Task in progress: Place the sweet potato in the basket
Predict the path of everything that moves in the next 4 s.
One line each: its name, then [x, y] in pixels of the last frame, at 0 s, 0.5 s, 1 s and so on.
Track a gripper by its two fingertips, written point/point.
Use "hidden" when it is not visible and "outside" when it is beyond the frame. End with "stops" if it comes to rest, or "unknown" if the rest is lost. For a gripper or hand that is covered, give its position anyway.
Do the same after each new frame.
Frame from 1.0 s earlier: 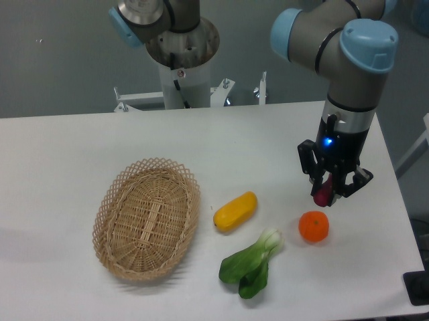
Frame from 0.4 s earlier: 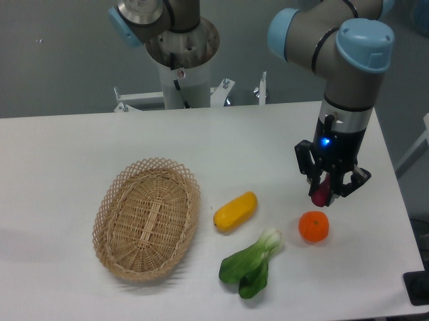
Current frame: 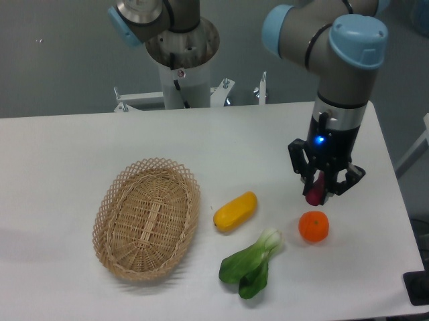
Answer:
purple sweet potato: [317, 190] [270, 193] [223, 196] [203, 204] [184, 211] [169, 226] stops
gripper: [326, 201]/[311, 193] [277, 203]/[263, 195] [228, 205]/[214, 198] [187, 222]/[175, 215] [170, 227]/[159, 221] [169, 231]/[156, 222] [173, 234]/[145, 215] [235, 220]/[201, 205] [328, 181]/[290, 165]

